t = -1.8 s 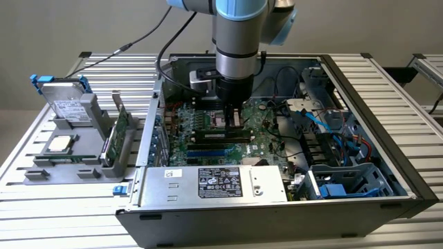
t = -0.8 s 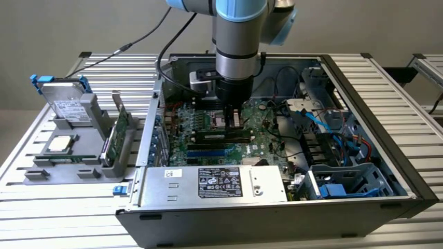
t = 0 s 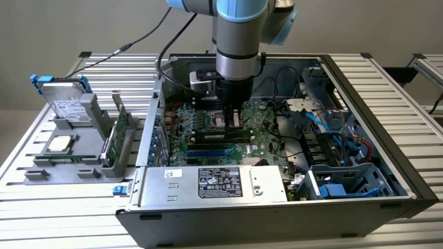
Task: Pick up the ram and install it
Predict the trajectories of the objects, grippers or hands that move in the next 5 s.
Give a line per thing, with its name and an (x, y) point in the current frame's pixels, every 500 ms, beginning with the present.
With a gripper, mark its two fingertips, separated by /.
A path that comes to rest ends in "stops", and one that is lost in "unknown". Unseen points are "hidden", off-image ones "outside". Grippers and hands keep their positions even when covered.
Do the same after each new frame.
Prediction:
gripper: (229, 135)/(229, 136) (228, 135)/(228, 136) (228, 135)/(228, 136) (228, 136)/(228, 137) (228, 136)/(228, 137) (228, 136)/(229, 137) (228, 135)/(229, 139) (228, 131)/(230, 142) (228, 128)/(231, 142) (227, 125)/(230, 139) (226, 123)/(229, 136)

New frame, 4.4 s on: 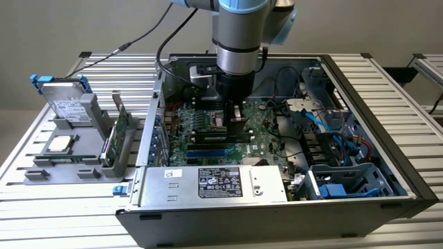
gripper: (227, 126)/(230, 139) (226, 123)/(229, 137) (226, 123)/(228, 135) (226, 126)/(227, 132) (227, 129)/(227, 130) (227, 129)/(227, 129) (227, 129)/(227, 129) (227, 130)/(227, 130) stops

